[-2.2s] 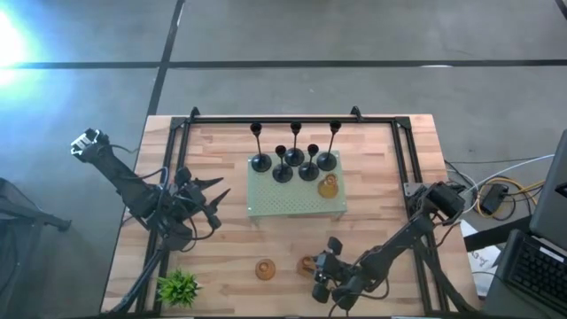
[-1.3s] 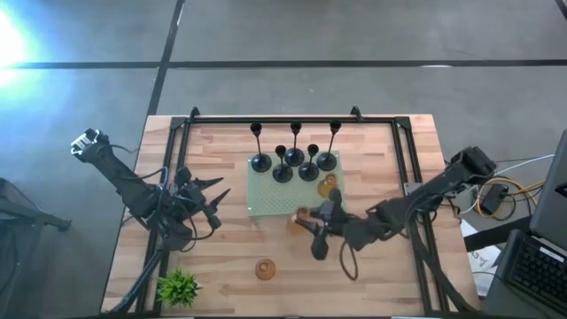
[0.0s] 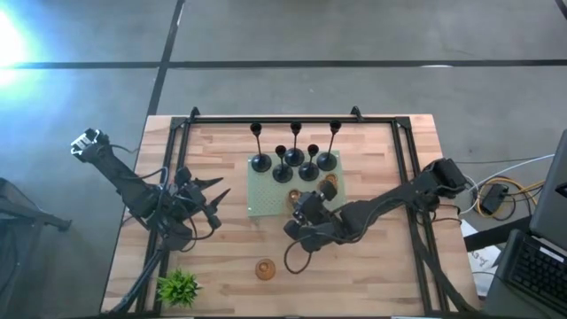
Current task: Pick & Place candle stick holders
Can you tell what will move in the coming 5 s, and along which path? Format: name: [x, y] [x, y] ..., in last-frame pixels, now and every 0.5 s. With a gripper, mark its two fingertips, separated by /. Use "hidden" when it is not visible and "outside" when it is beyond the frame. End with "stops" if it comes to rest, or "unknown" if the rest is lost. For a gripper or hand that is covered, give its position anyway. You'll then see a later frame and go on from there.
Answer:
robot's right gripper: [291, 198]/[295, 193] [297, 195]/[301, 190] [295, 195]/[299, 191] [293, 198]/[301, 189] [290, 199]/[300, 188] [301, 196]/[312, 184] [305, 231]/[308, 225] [294, 218]/[294, 218] [288, 209]/[288, 209] [289, 204]/[289, 204] [292, 199]/[292, 199]

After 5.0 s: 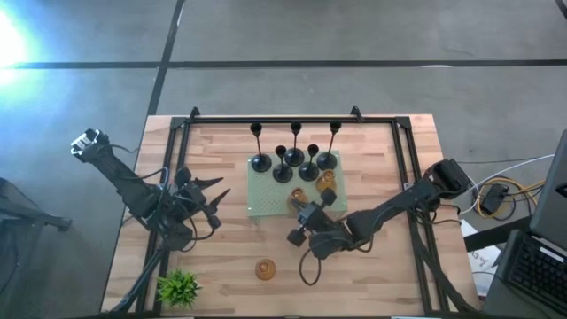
robot's left gripper: [223, 178]/[229, 188] [223, 178]/[229, 188] [223, 178]/[229, 188] [223, 178]/[229, 188] [223, 178]/[229, 188] [223, 178]/[229, 188] [223, 178]/[229, 188] [223, 178]/[229, 188] [223, 178]/[229, 188] [222, 176]/[229, 186] [242, 225]/[243, 237]
robot's right gripper: [292, 199]/[292, 199] [294, 204]/[294, 204] [350, 234]/[350, 234] [359, 250]/[359, 250] [354, 229]/[354, 229] [355, 208]/[355, 208] [357, 184]/[357, 184] stops

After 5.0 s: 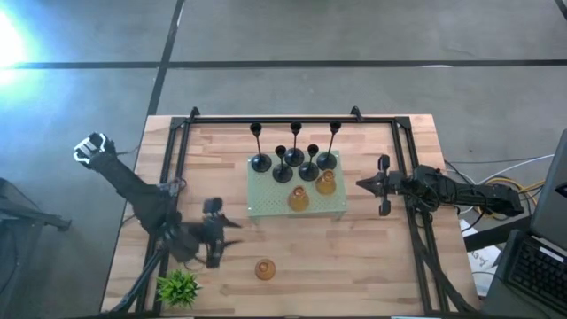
amber glass candle holder: [265, 269] [265, 269] [265, 269] [265, 269] [268, 270] [271, 271] [271, 272] [269, 273] [269, 273] [266, 249] [261, 207]
robot's left gripper: [242, 225]/[243, 237] [247, 251]/[246, 262] [253, 257]/[252, 269] [256, 259]/[254, 270] [264, 261]/[262, 272] [270, 263]/[266, 275] [273, 264]/[267, 278] [276, 269]/[269, 281] [275, 270]/[271, 278] [272, 250]/[270, 259] [261, 192]/[265, 200]

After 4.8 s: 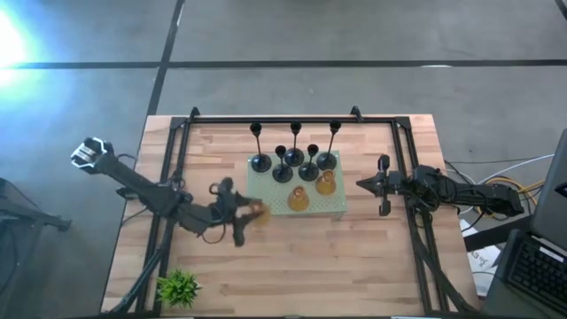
amber glass candle holder: [260, 214] [263, 197] [265, 190] [268, 189] stops
robot's left gripper: [262, 203]/[265, 212] [264, 185]/[269, 192] [266, 179]/[271, 186] [269, 178]/[273, 185] [270, 175]/[274, 182] [269, 174]/[273, 181] [268, 173]/[274, 183] [268, 172]/[276, 187] [260, 173]/[267, 188] [254, 188]/[257, 206] [237, 181]/[241, 197]

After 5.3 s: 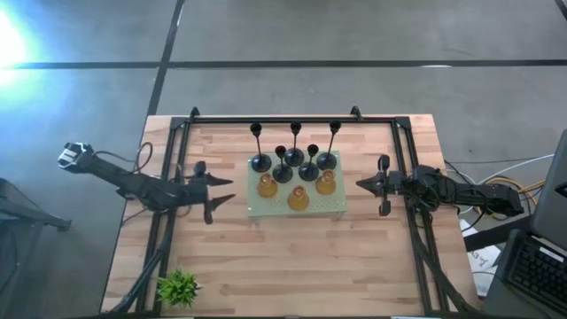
robot's left gripper: [232, 181]/[235, 193] [225, 176]/[226, 183] [227, 182]/[228, 188] [228, 192]/[228, 192] [229, 200]/[229, 200] stops

